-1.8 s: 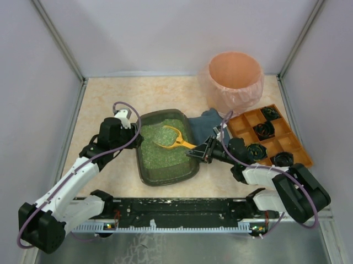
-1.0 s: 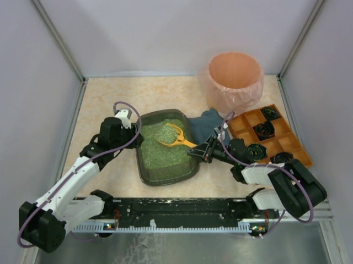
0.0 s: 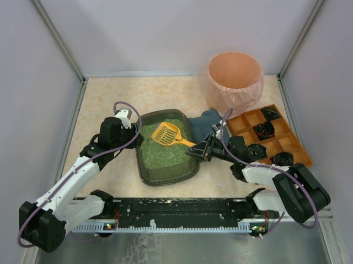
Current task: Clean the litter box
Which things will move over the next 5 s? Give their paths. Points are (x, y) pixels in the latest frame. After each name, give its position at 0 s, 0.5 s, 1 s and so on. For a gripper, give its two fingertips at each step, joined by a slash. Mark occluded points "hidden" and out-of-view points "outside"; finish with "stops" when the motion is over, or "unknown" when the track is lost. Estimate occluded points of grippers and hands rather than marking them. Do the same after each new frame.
yellow slotted litter scoop: (174, 138) (172, 140) (175, 143) (172, 148) (165, 148) (161, 144) (159, 142) (164, 140) (171, 142) (173, 147) (173, 142)
robot's right gripper: (186, 150)/(186, 151) (183, 151)/(184, 152) (182, 151)/(185, 151) (178, 156)/(181, 156) (171, 157)/(173, 158) (166, 152)/(168, 153) (163, 151)/(166, 152) (169, 146)/(171, 147) (178, 149)/(179, 150) (182, 155)/(184, 156) (183, 150)/(184, 151)

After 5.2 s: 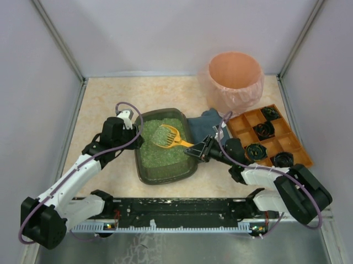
yellow slotted litter scoop: (173, 140) (174, 140) (175, 139) (175, 139) (172, 143) (166, 144) (160, 151) (160, 148) (162, 142) (173, 127) (161, 134)
robot's right gripper: (184, 150)/(185, 150) (186, 150)/(187, 150) (186, 149)/(186, 150) (185, 148)/(186, 149) (180, 147)/(181, 148) (177, 151)/(179, 151) (171, 156)/(172, 155) (170, 152)/(172, 152) (173, 143)/(175, 141) (179, 131)/(181, 130) (166, 136)/(168, 135)

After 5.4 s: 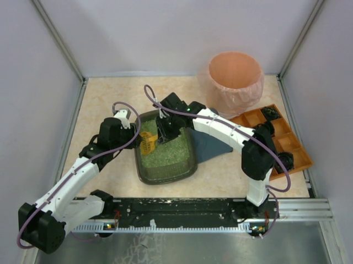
yellow slotted litter scoop: (152, 140) (159, 134) (164, 129) (159, 128) (153, 128) (156, 126) (166, 123) (171, 129) (169, 134) stops
robot's left gripper: (135, 138)/(142, 138) (136, 138)/(142, 138) (136, 138)/(142, 138) (135, 138)/(142, 138) (136, 138)/(142, 138) (136, 138)/(142, 138) (136, 138)/(142, 138) (135, 135)/(142, 136) (150, 134)/(156, 141) (169, 134)/(173, 144) (169, 127)/(173, 139)
robot's right gripper: (159, 143)/(161, 143) (164, 136)/(166, 135) (173, 131)/(176, 130) (167, 129)/(169, 129) (156, 132)/(158, 132) (164, 127)/(166, 127) (171, 127)/(174, 127) (178, 131)/(180, 131) (177, 136)/(179, 136) (177, 135)/(179, 134) (177, 132)/(179, 132)

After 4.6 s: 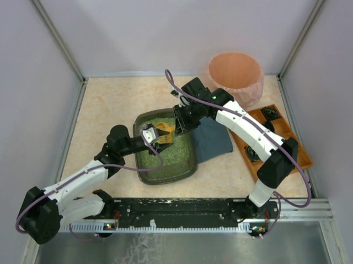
yellow slotted litter scoop: (168, 133) (170, 134) (170, 135) (168, 135) (169, 137) (170, 140) (170, 139) (171, 137) (174, 134) hidden (174, 138)
robot's left gripper: (169, 132)/(173, 142) (168, 126)/(172, 137) (168, 125)/(173, 138) (175, 130)/(175, 130) (176, 130)/(177, 133) (177, 129)/(178, 132) (176, 128)/(178, 130) (147, 124)/(158, 127) (130, 141)/(141, 139) (114, 139)/(125, 135) (108, 140)/(120, 134)
robot's right gripper: (177, 135)/(179, 134) (178, 135)/(180, 134) (179, 139)/(181, 138) (174, 137)/(179, 135) (181, 123)/(190, 121) (172, 120)/(179, 118) (173, 122)/(174, 122) (173, 120)/(175, 120) (171, 121)/(173, 120) (165, 127)/(167, 126) (167, 136)/(168, 135)

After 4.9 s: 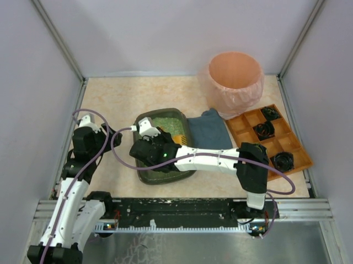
yellow slotted litter scoop: (174, 138) (174, 139) hidden (164, 147) (167, 142) (170, 135) (156, 147) (157, 150) (158, 152) (156, 156) (156, 152)
robot's left gripper: (109, 139)/(120, 134) (109, 140)/(120, 134) (110, 140)/(122, 135) (111, 140)/(122, 135) (112, 140)/(123, 135) (116, 139)/(127, 135) stops
robot's right gripper: (167, 134)/(168, 133) (165, 139)/(167, 138) (168, 138)/(170, 138) (162, 134)/(164, 134) (168, 128)/(170, 128) (173, 120)/(174, 119) (154, 134)/(154, 133) (154, 138)/(154, 138) (154, 144)/(154, 143) (152, 145)/(152, 144) (151, 142)/(152, 140)

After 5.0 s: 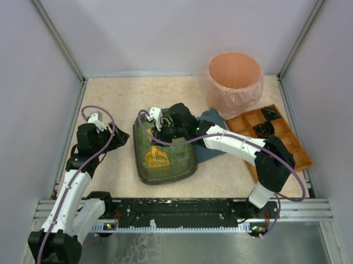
yellow slotted litter scoop: (156, 152) (159, 143) (164, 126) (160, 132) (154, 148) (151, 152) (155, 144) (165, 130) (163, 134) (154, 147) (150, 148)
robot's right gripper: (151, 142)/(152, 140) (155, 131)/(155, 129) (159, 116)/(160, 114) (154, 121)/(156, 120) (149, 138)/(150, 136) (144, 143)/(145, 142) (150, 132)/(151, 131) (160, 118)/(161, 116) (165, 114)/(167, 113) (151, 137)/(152, 135) (145, 138)/(146, 137)

